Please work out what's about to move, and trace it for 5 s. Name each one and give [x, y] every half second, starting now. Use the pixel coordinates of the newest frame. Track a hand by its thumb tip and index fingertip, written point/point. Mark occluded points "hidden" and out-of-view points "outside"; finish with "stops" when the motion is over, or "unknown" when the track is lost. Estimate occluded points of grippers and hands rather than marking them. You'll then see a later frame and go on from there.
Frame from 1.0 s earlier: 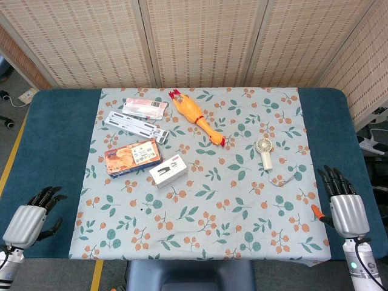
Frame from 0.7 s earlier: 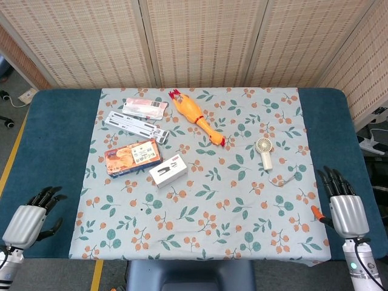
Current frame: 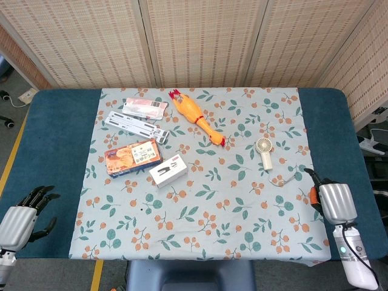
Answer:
right robot hand: [313, 188]/[304, 170] [296, 175]/[287, 158] [290, 168]/[282, 156] [282, 169]/[273, 157] [279, 169]/[272, 156] [275, 169]/[267, 155] stops

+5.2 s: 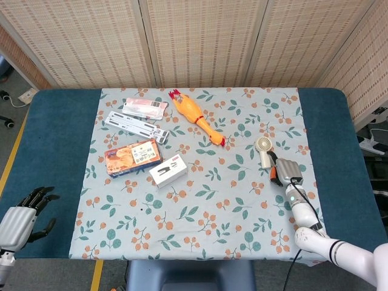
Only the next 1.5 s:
right robot hand: [273, 168]/[267, 153] [274, 170]/[268, 154] [285, 176]/[277, 160] [304, 186]/[295, 167]

